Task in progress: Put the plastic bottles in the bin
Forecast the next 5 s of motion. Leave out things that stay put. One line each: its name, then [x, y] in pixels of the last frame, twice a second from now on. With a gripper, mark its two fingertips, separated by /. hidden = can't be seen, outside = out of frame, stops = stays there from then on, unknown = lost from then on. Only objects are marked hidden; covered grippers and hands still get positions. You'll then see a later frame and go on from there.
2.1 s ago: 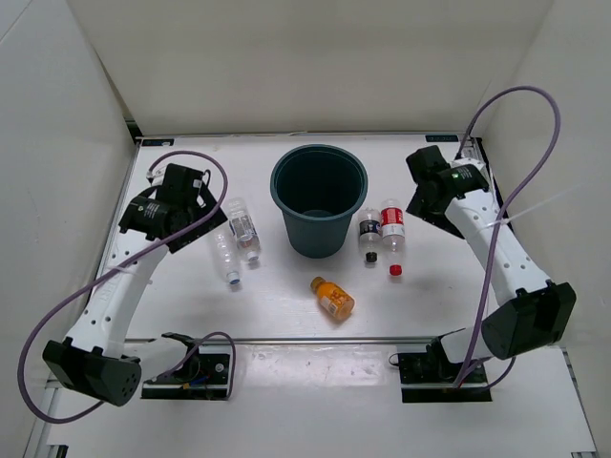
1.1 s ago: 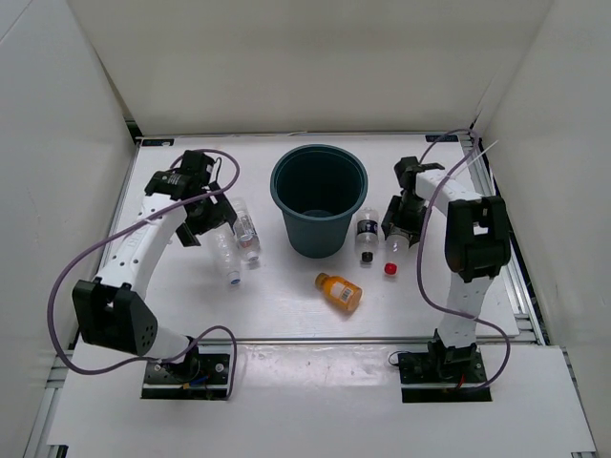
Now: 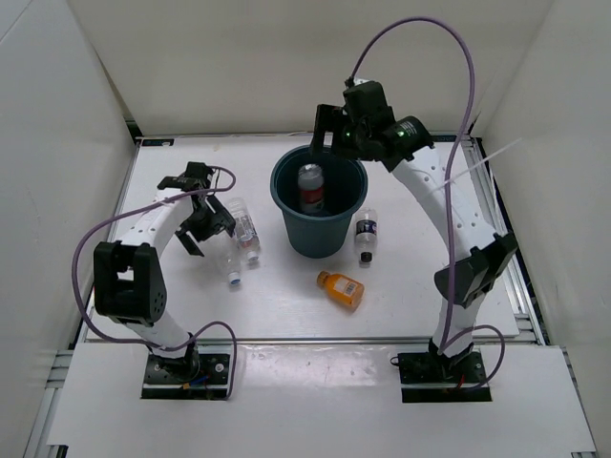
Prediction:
red-label bottle with red cap: [311, 189] [329, 200] [326, 199] [325, 208] [328, 204] stops
black-label bottle with black cap: [367, 235] [367, 235] [367, 235] [367, 235] [367, 235] [368, 235] [379, 228] [396, 179] [329, 176] [323, 190] [327, 188]
clear unlabelled bottle with blue-white cap: [225, 254] [225, 254] [234, 215] [261, 151] [298, 190] [296, 195] [296, 195] [296, 194] [297, 192] [300, 188] [305, 185]
clear labelled bottle with white cap: [243, 229] [245, 229] [245, 229] [245, 229] [245, 230] [245, 230] [245, 230] [245, 230] [245, 230] [243, 231] [252, 184]
robot's left gripper: [203, 254]/[229, 236] [207, 251]/[230, 236] [207, 234]/[224, 220] [263, 120]/[289, 110] [274, 148]/[311, 143] [203, 181]/[238, 165] [191, 221]/[220, 201] [195, 233]/[221, 212] [212, 230]/[239, 215] [226, 236]/[251, 224] [219, 202]/[236, 191]
robot's right gripper: [312, 147]/[347, 150] [340, 136]/[377, 141] [338, 156]/[375, 160] [379, 174]/[410, 194] [387, 195]/[412, 219] [364, 225]/[389, 243] [369, 237]/[385, 248] [388, 155]/[402, 171] [327, 153]/[358, 165] [348, 166]/[380, 177] [359, 172]/[392, 184]

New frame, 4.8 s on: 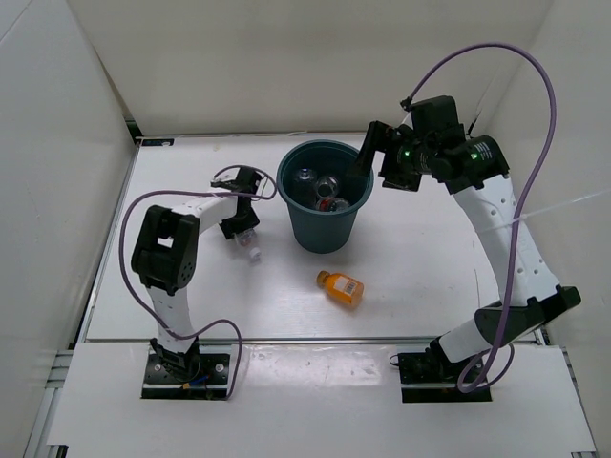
clear labelled bottle with white cap: [243, 230] [261, 136] [318, 157] [336, 166] [335, 161] [334, 158] [339, 164] [346, 171] stops
robot's left gripper: [232, 237]/[247, 229] [229, 119]/[248, 104] [311, 152]/[338, 148] [303, 146]/[338, 141] [264, 121]/[298, 108] [270, 122]/[299, 109] [286, 134]/[310, 129] [273, 127]/[300, 125] [203, 198]/[233, 186] [186, 221]/[216, 207] [179, 239]/[209, 224]
robot's right gripper: [349, 172]/[382, 182] [364, 174]/[397, 186] [367, 176]/[400, 189] [369, 180]/[403, 193] [369, 184]/[403, 196] [373, 194]/[406, 206] [376, 195]/[408, 209] [367, 195]/[398, 208] [352, 272]/[379, 264] [337, 285]/[361, 269] [336, 301]/[352, 289]

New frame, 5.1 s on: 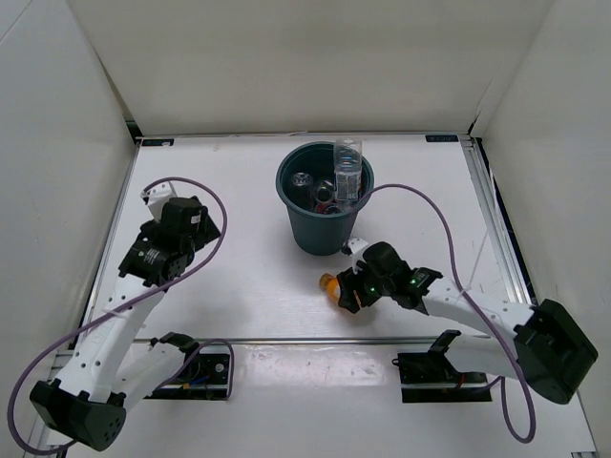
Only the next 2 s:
orange juice bottle: [342, 290] [349, 248] [317, 183] [315, 174] [318, 160]
robot's right gripper: [340, 302]/[355, 290] [348, 272]/[367, 259] [316, 194]/[339, 182] [352, 147]/[391, 139] [410, 168]/[444, 181]

